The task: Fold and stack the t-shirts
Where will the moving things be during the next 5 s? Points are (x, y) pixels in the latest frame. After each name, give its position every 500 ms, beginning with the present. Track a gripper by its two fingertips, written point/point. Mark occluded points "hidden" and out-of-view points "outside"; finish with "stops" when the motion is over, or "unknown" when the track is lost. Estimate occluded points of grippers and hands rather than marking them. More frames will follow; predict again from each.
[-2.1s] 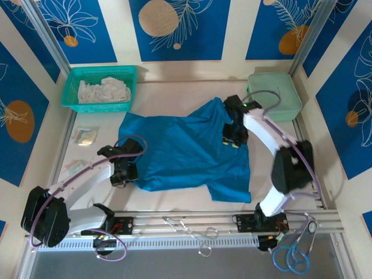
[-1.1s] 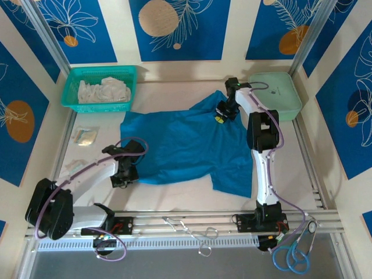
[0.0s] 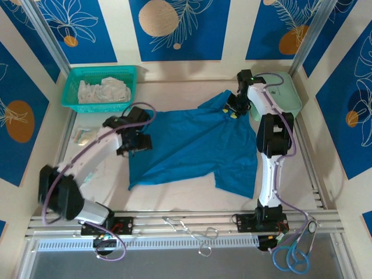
blue t-shirt: (197, 144) (197, 144) (197, 144) (197, 144) (197, 146) (194, 153) (192, 160) (191, 162) (191, 161) (193, 154) (194, 149)
robot's left gripper: (125, 150)/(145, 147) (141, 121)/(151, 119) (143, 128)/(154, 127) (144, 128)/(154, 127) (143, 130)/(153, 128) (143, 133)/(152, 132) (143, 135)/(152, 133) stops
robot's right gripper: (227, 113)/(232, 116) (226, 108)/(233, 110) (223, 100)/(234, 103) (224, 105)/(227, 106) (227, 106)/(228, 106) (221, 156)/(224, 157) (229, 115)/(238, 119) (222, 128)/(233, 131) (225, 129)/(226, 129) (227, 95)/(228, 95) (226, 91)/(238, 92)

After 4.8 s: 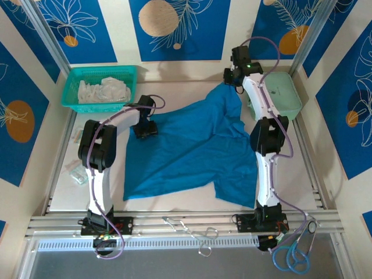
blue t-shirt: (194, 149) (194, 149) (194, 149) (196, 149) (198, 150) (197, 147) (195, 145) (195, 145) (195, 145) (195, 142) (195, 138)
robot's left gripper: (145, 137)/(154, 135) (146, 135)/(157, 133) (149, 128)/(162, 127) (156, 132)/(169, 131) (155, 140)/(168, 139) (157, 127)/(170, 127) (150, 128)/(163, 128) (135, 117)/(153, 116) (134, 165)/(142, 164) (138, 167)/(146, 166) (133, 153)/(141, 153)
robot's right gripper: (229, 80)/(233, 81) (230, 112)/(240, 113) (241, 146)/(245, 147) (249, 146)/(254, 150) (253, 155)/(262, 161) (252, 154)/(260, 162) (248, 149)/(257, 156) (238, 146)/(250, 152) (226, 176)/(237, 179) (223, 169)/(234, 171) (224, 155)/(234, 158)

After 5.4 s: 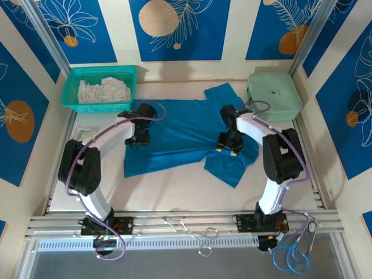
blue t-shirt: (195, 135) (195, 135) (195, 135) (196, 144) (196, 154) (195, 158) stops
robot's left gripper: (131, 141)/(141, 142) (145, 119)/(159, 120) (153, 123)/(163, 123) (155, 135)/(161, 135) (156, 144)/(161, 144) (155, 140)/(155, 140) (144, 157)/(154, 157) (128, 131)/(135, 131) (126, 130)/(133, 129) (129, 130)/(136, 129) (133, 129)/(134, 129)
robot's right gripper: (221, 151)/(232, 153) (215, 115)/(228, 115) (223, 117)/(230, 117) (228, 129)/(230, 129) (233, 133)/(233, 133) (232, 133)/(233, 133) (231, 148)/(235, 148) (233, 145)/(238, 145) (235, 148)/(240, 149) (234, 148)/(240, 149) (232, 137)/(242, 139)

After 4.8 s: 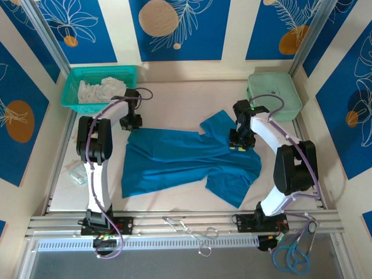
blue t-shirt: (195, 160) (195, 160) (195, 160) (195, 160) (195, 160) (193, 156) (186, 138) (197, 135) (196, 164) (178, 163) (177, 151)
robot's left gripper: (132, 129)/(134, 129) (134, 131)/(134, 131) (135, 128)/(136, 128) (137, 126)/(137, 126) (138, 125)/(138, 125) (139, 121)/(139, 121) (128, 96)/(128, 96) (92, 90)/(92, 90) (29, 123)/(29, 123) (8, 110)/(9, 110) (92, 85)/(92, 85)
robot's right gripper: (234, 148)/(240, 149) (229, 116)/(239, 118) (225, 113)/(233, 113) (222, 112)/(230, 112) (224, 113)/(229, 113) (226, 115)/(226, 115) (241, 87)/(241, 87) (293, 94)/(294, 93) (339, 127)/(340, 127) (349, 78)/(350, 78) (271, 54)/(272, 53)

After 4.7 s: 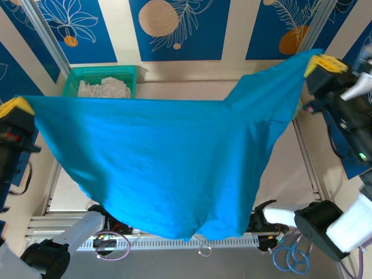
blue t-shirt: (173, 153) (180, 149) (187, 144) (194, 139) (194, 143) (193, 146) stops
robot's left gripper: (24, 95)/(25, 95) (123, 91)/(123, 91) (145, 89)/(146, 89) (144, 90)/(145, 90) (139, 95)/(139, 95) (137, 106)/(138, 106) (136, 111)/(136, 111) (134, 112)/(135, 112) (129, 113)/(138, 114) (110, 96)/(133, 95) (100, 103)/(124, 102)
robot's right gripper: (314, 56)/(315, 55) (256, 60)/(257, 60) (237, 78)/(237, 78) (240, 80)/(240, 80) (247, 92)/(248, 93) (248, 116)/(248, 116) (248, 130)/(248, 130) (246, 140)/(247, 140) (240, 142)/(243, 143) (231, 135)/(243, 136) (225, 121)/(236, 121)

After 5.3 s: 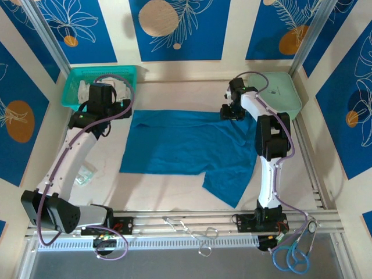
robot's left gripper: (100, 106)/(124, 104) (101, 106)/(125, 105) (100, 106)/(124, 105) (101, 106)/(125, 105) (101, 106)/(125, 105) (101, 106)/(125, 105) (101, 108)/(125, 107) (102, 111)/(126, 110) (102, 111)/(126, 111) (103, 115)/(127, 114) (107, 158)/(119, 153)
robot's right gripper: (224, 119)/(233, 119) (224, 119)/(230, 119) (225, 119)/(231, 119) (225, 120)/(230, 120) (227, 125)/(227, 125) (225, 125)/(225, 125) (220, 132)/(221, 133) (216, 138)/(217, 138) (212, 139)/(212, 139) (210, 134)/(218, 136) (237, 129)/(244, 132)

